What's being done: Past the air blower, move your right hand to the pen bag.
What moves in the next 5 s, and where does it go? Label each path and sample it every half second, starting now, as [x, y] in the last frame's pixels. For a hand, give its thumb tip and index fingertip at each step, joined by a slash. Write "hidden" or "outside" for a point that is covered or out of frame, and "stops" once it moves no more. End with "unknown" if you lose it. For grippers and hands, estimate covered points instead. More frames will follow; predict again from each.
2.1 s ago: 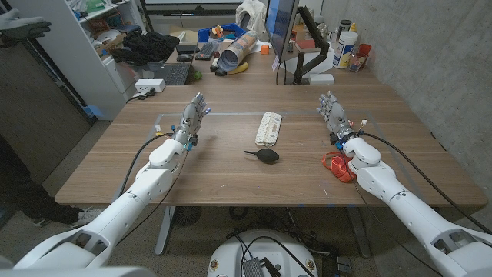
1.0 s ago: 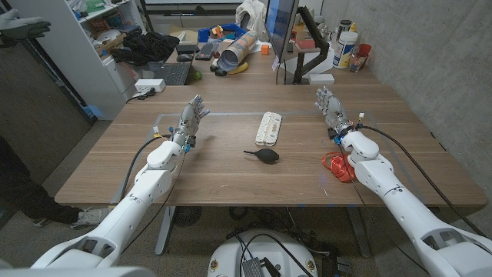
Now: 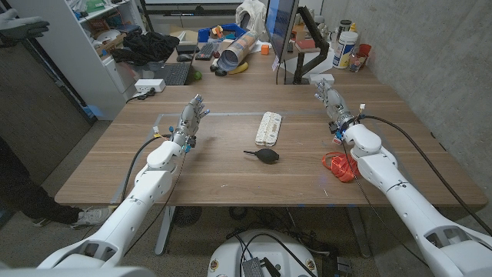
right robot hand: [317, 85]/[322, 79] [316, 80]/[319, 74] [312, 77]/[314, 70] [308, 73]/[308, 67] [303, 70]/[302, 64] [296, 68]/[294, 63] [289, 68]/[287, 62] [282, 68]/[280, 62] [276, 69]/[273, 63] [270, 72]/[268, 65] [264, 75]/[263, 68]

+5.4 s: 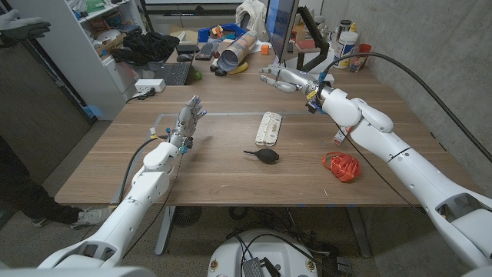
right robot hand: [260, 77]/[259, 71] [259, 82]/[259, 75] [258, 84]/[258, 77] [258, 87]/[258, 79] [257, 89]/[257, 82] [256, 91]/[257, 84] [256, 93]/[256, 87] [256, 95]/[256, 88] [256, 98]/[257, 90] [255, 100]/[256, 92] [254, 102]/[255, 95]

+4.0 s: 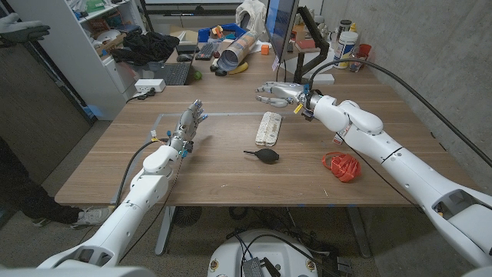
right robot hand: [256, 98]/[257, 90] [255, 100]/[256, 92] [254, 102]/[255, 95] [254, 104]/[254, 97] [253, 106]/[253, 99] [252, 107]/[252, 100] [252, 109]/[252, 102] [252, 110]/[252, 103] [251, 111]/[251, 104] stops

